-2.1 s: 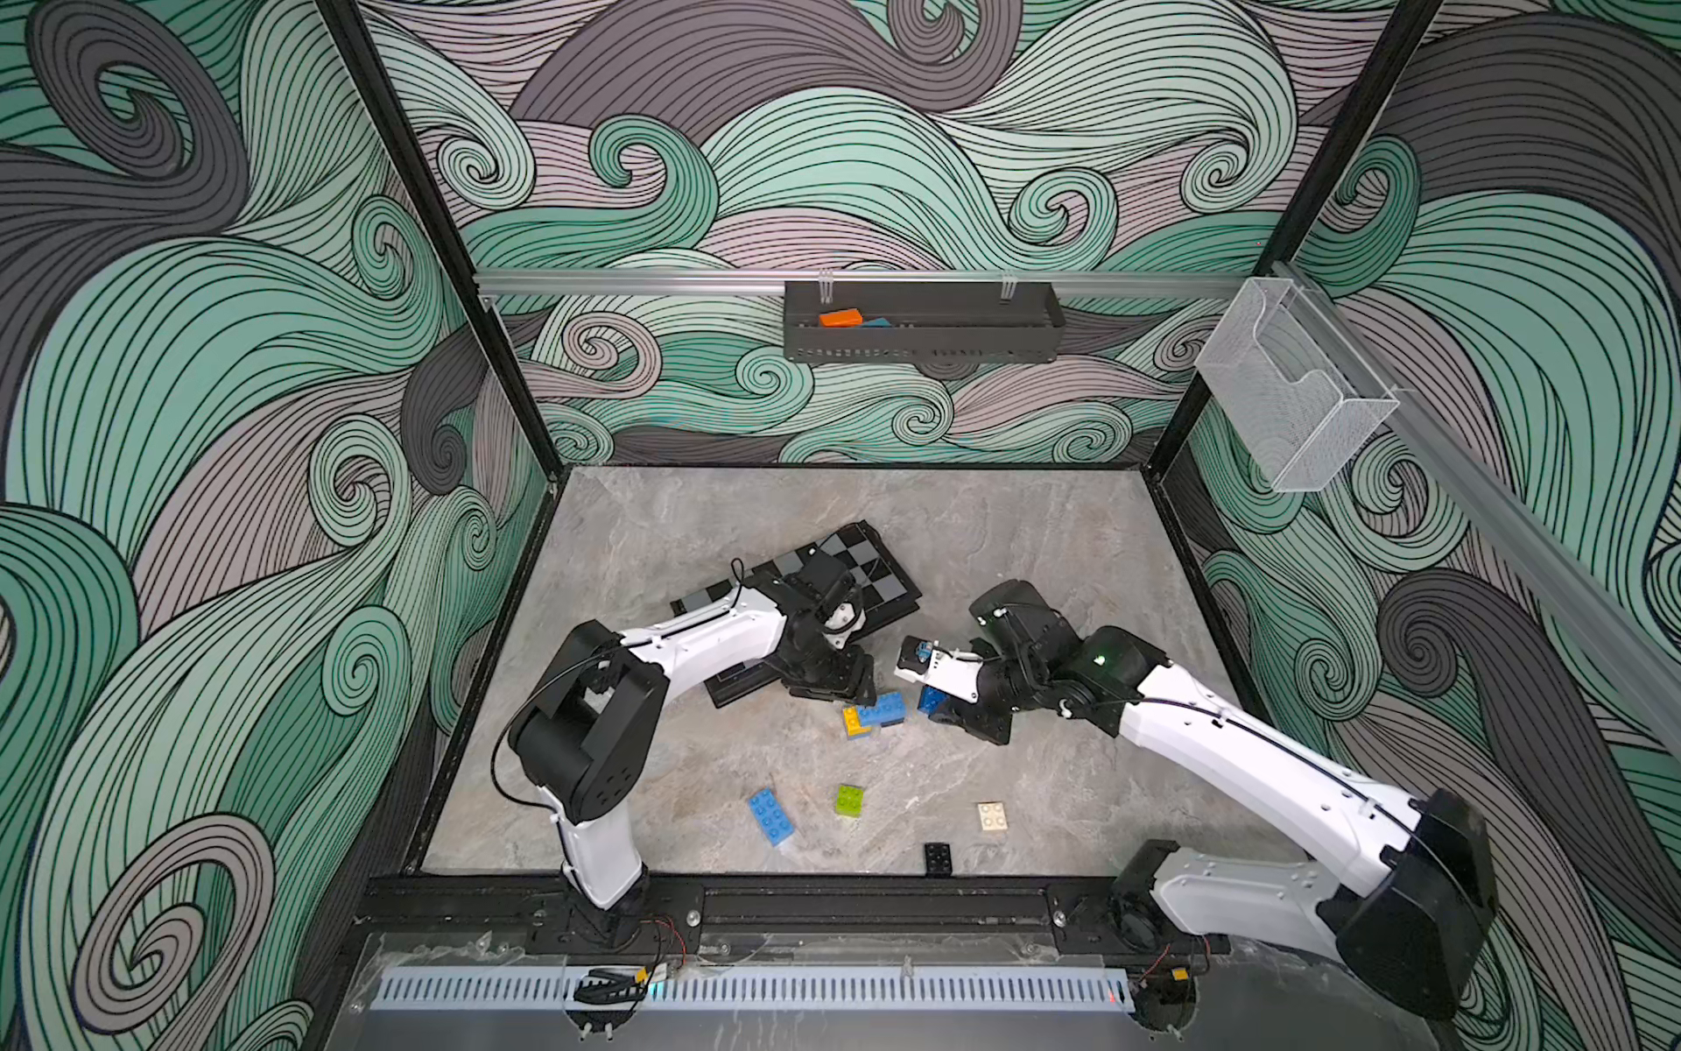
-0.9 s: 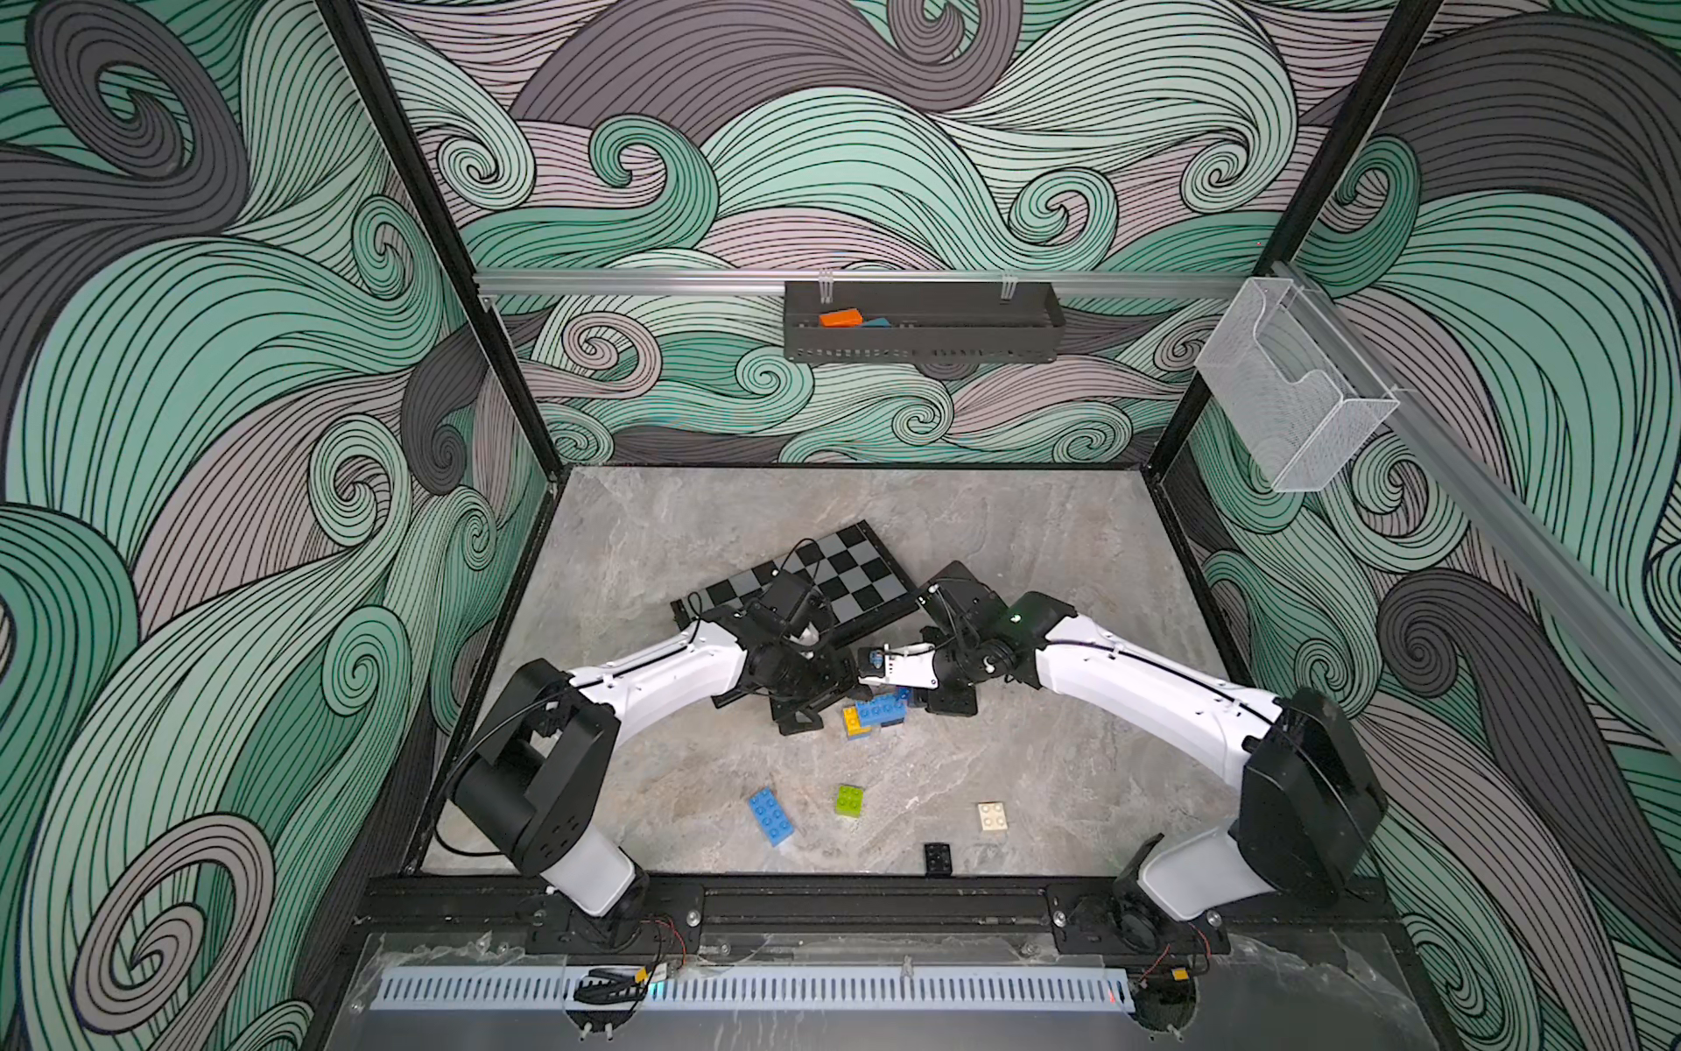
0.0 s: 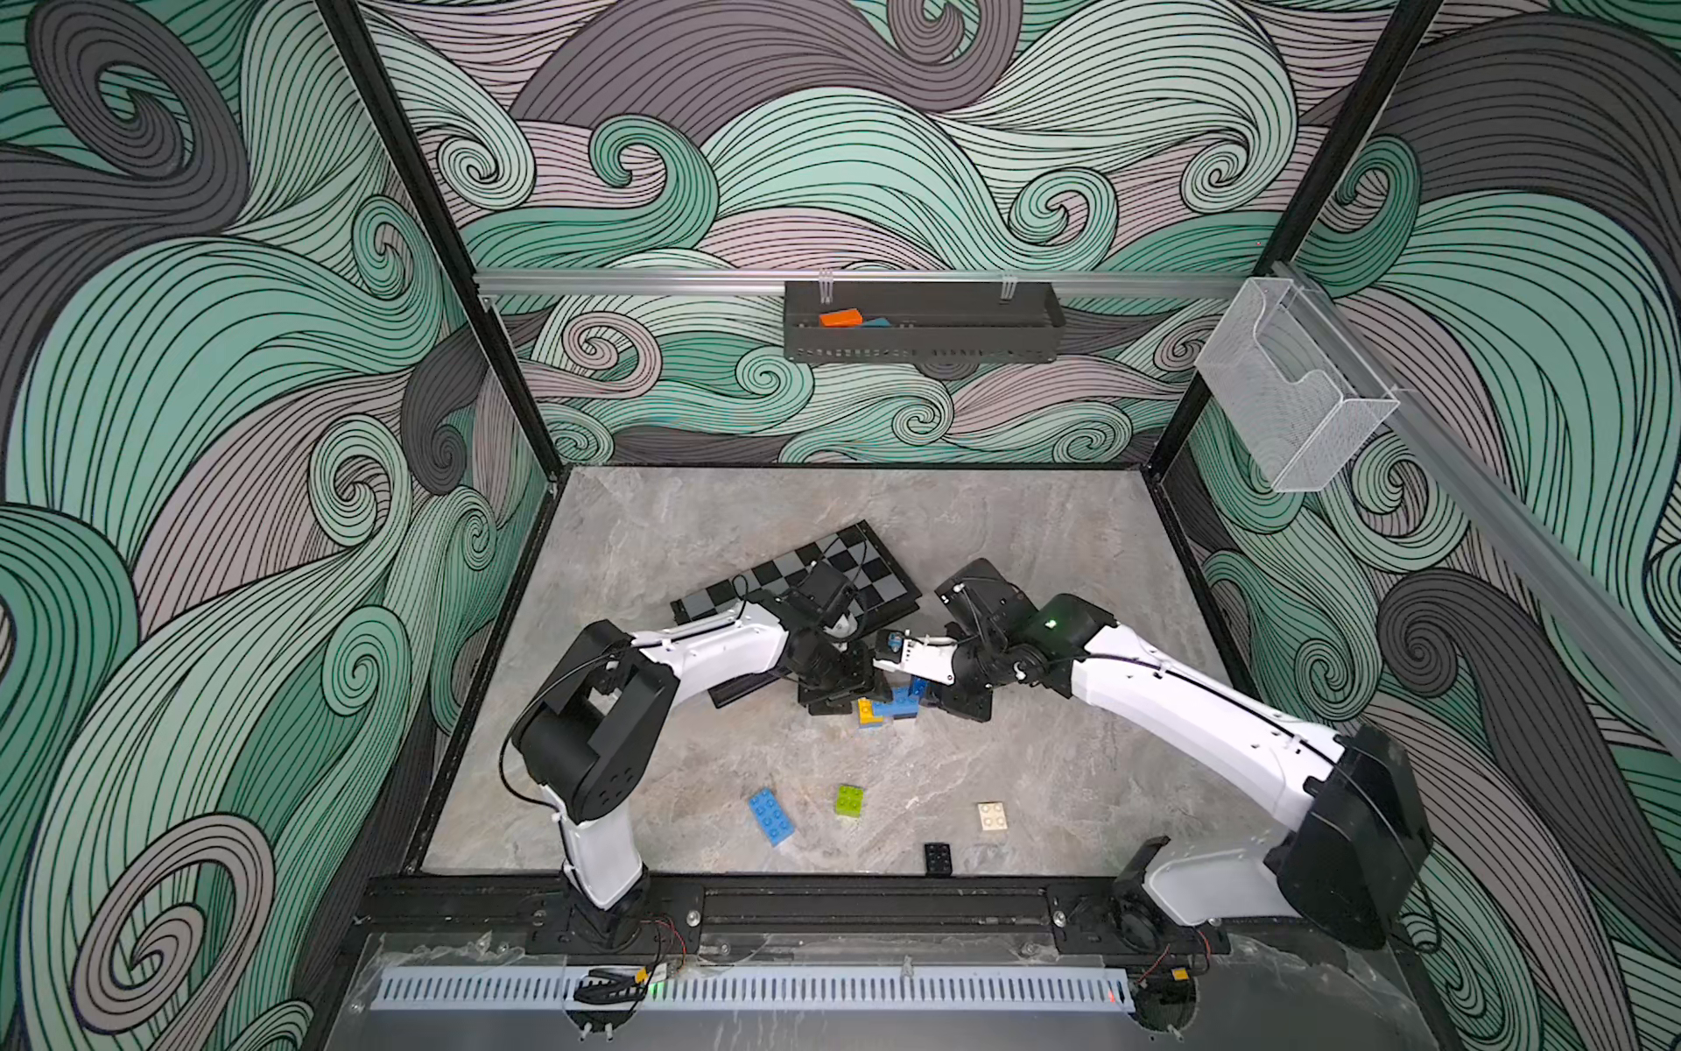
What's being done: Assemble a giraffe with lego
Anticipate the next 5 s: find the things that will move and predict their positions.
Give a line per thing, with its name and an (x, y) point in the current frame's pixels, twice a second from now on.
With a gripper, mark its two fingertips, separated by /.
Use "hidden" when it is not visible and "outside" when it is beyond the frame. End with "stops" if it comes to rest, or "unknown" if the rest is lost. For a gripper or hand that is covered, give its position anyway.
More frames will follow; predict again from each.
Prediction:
robot's left gripper: (851, 710)/(890, 699) (857, 699)/(894, 698) (836, 685)/(877, 682) (803, 707)/(847, 700) (794, 713)/(838, 705) stops

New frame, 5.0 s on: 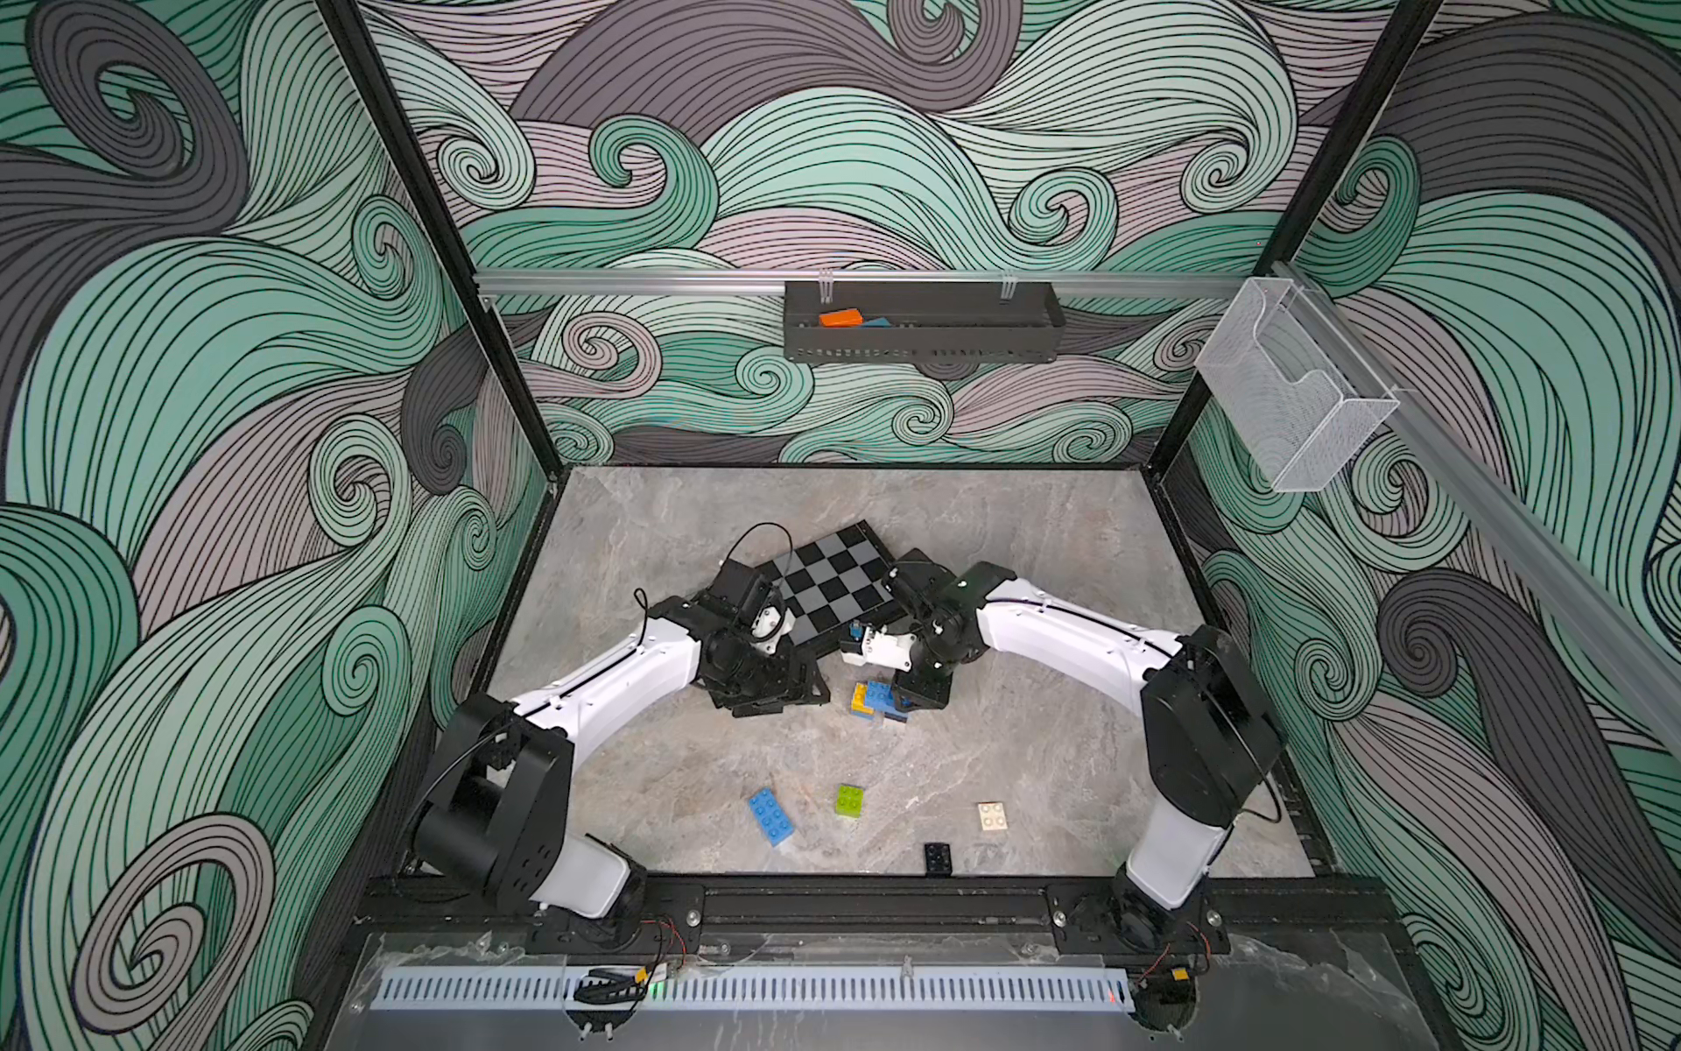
robot's right gripper: (901, 709)/(905, 688) (892, 706)/(914, 654) (901, 694)/(942, 667) (899, 690)/(939, 666) (908, 659)/(953, 633) (940, 769)/(999, 740) (965, 809)/(1032, 792) (967, 813)/(1025, 803) (982, 816)/(1020, 810) stops

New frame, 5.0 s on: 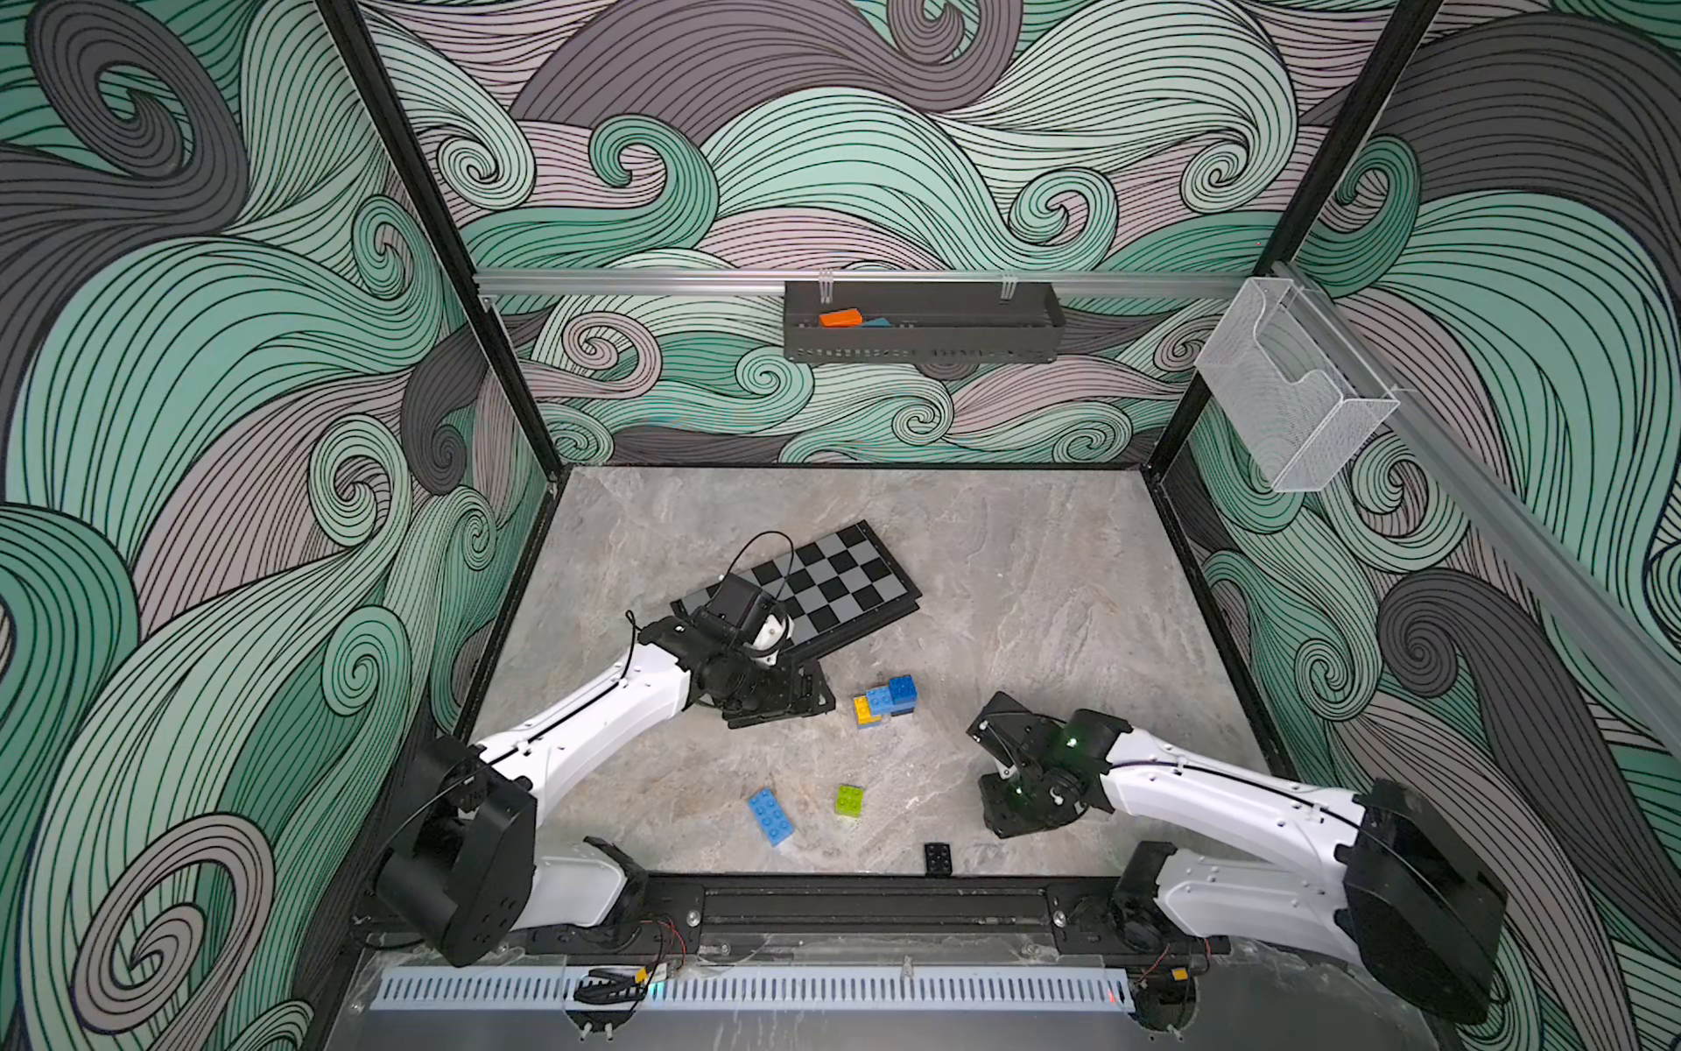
robot's right gripper: (989, 822)/(1012, 817) (913, 683)/(934, 675) (904, 674)/(924, 666) (897, 684)/(917, 676) stops

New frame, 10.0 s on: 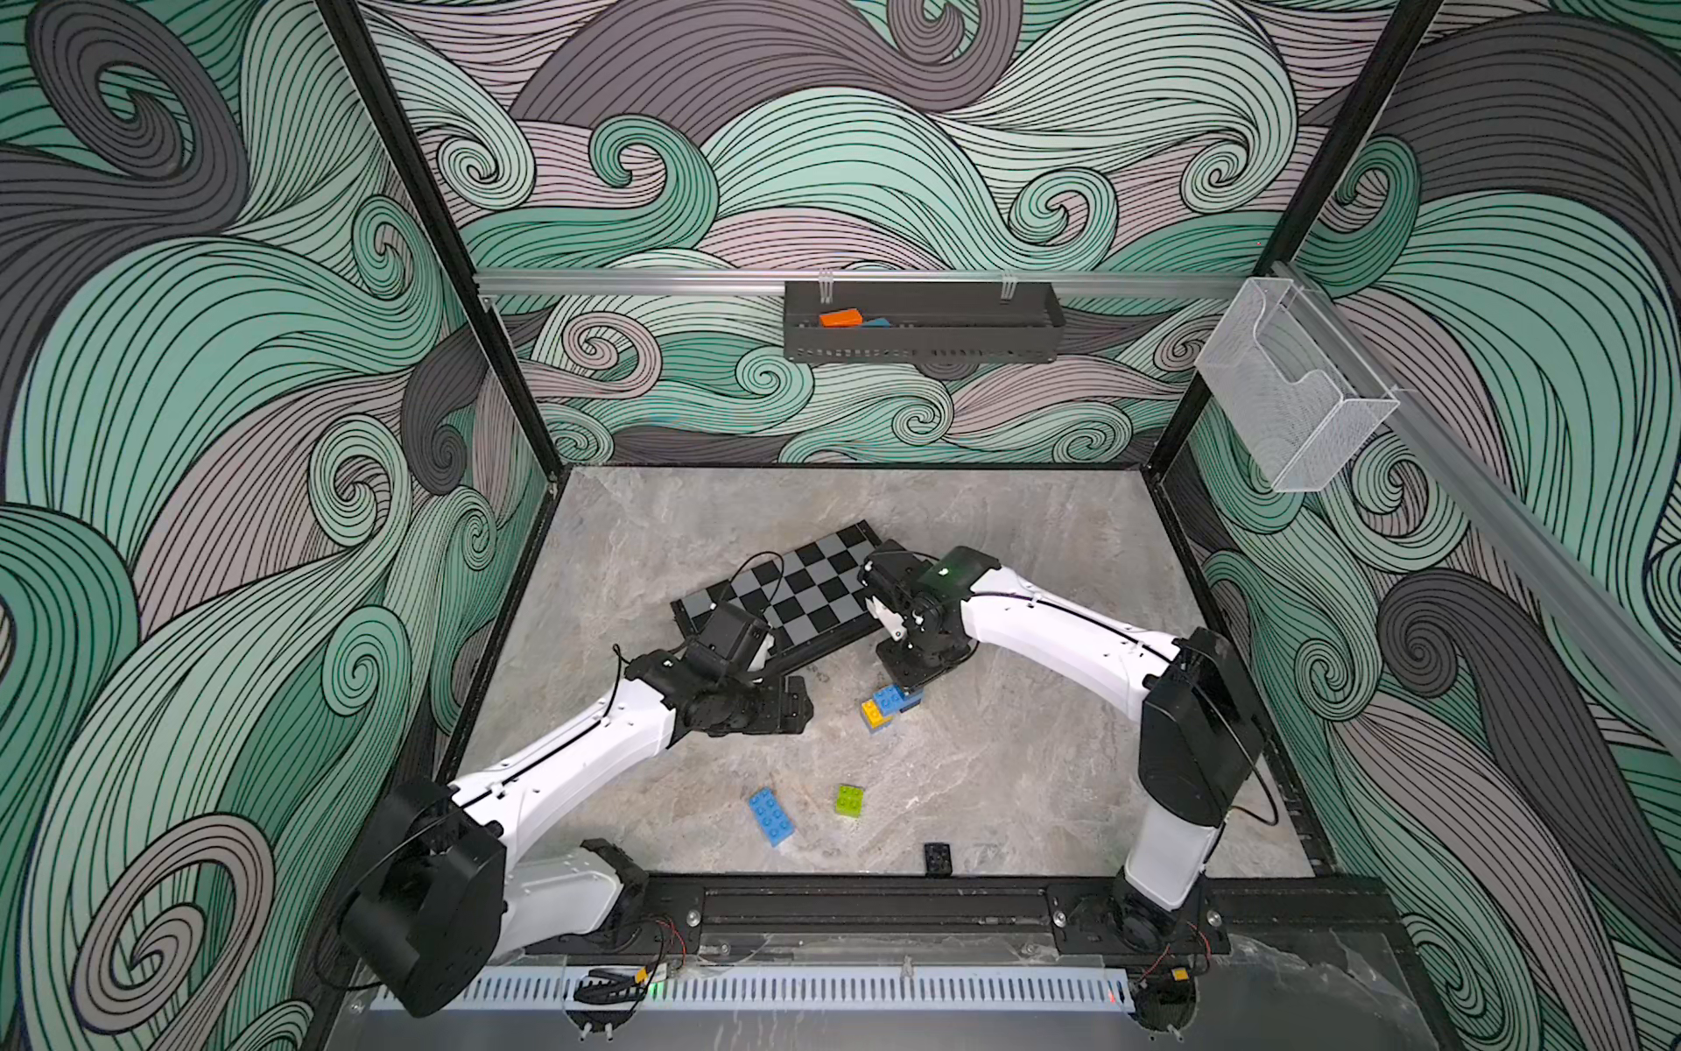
black lego brick: (938, 859) (938, 859) (938, 859) (938, 859) (938, 859) (938, 859) (938, 859) hidden hidden hidden (938, 649)
robot's left gripper: (755, 716)/(811, 713) (754, 713)/(810, 711) (754, 713)/(810, 711) (751, 716)/(808, 713) (735, 726)/(794, 718) (735, 731)/(795, 717) (734, 756)/(793, 743) (735, 758)/(794, 746) (736, 760)/(795, 749) (741, 748)/(800, 742) (754, 730)/(812, 725)
robot's right gripper: (903, 683)/(921, 672) (901, 684)/(920, 673) (900, 685)/(921, 673) (875, 661)/(923, 635) (931, 743)/(986, 718) (944, 812)/(1003, 789) (915, 847)/(976, 828) (910, 863)/(965, 849) (931, 860)/(956, 855) (920, 772)/(945, 766) (931, 646)/(953, 635)

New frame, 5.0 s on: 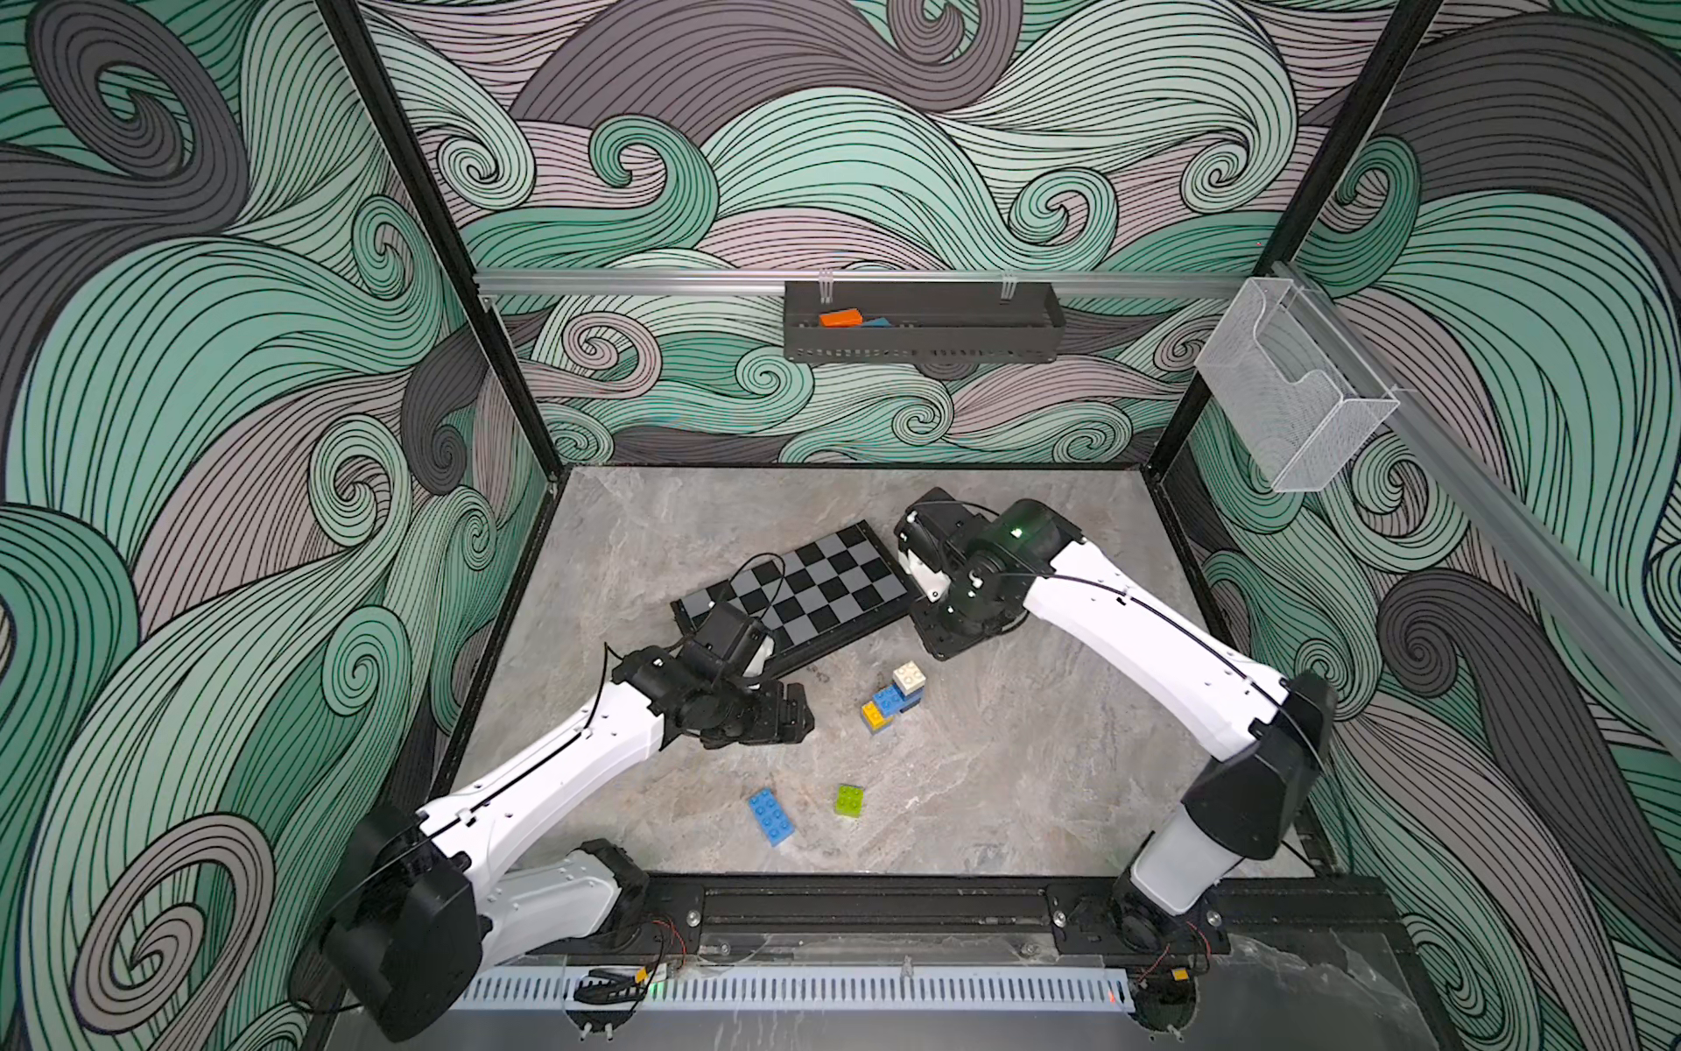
black lego brick: (938, 649) (917, 649) (917, 660) (917, 668) stops
robot's right gripper: (931, 646)/(953, 635) (909, 654)/(928, 642) (908, 666)/(926, 654) (906, 671)/(924, 659) (904, 679)/(922, 667) (900, 675)/(918, 664) (900, 675)/(919, 664) (904, 683)/(923, 672) (904, 686)/(923, 674) (902, 685)/(922, 673) (886, 686)/(923, 669)

